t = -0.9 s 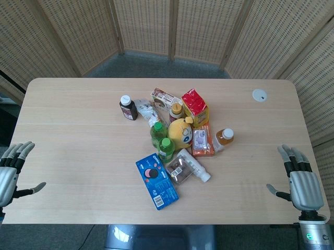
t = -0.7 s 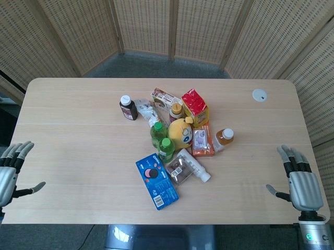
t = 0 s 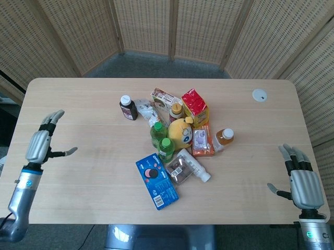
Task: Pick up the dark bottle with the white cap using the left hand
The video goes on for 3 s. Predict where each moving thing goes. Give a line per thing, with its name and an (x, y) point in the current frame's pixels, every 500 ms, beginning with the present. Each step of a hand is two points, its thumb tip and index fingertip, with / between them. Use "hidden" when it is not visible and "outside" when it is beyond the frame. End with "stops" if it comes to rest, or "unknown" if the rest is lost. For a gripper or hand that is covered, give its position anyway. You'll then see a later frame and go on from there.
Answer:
dark bottle with white cap: (128, 108) (128, 108) (128, 108) (128, 108) (126, 110) (115, 101) (97, 89)
left robot hand: (77, 148)/(64, 111) (111, 128)/(99, 94) (122, 120)/(109, 90) (127, 120)/(118, 91) (129, 117)/(122, 98) (120, 105)/(113, 94) (103, 95)/(96, 83)

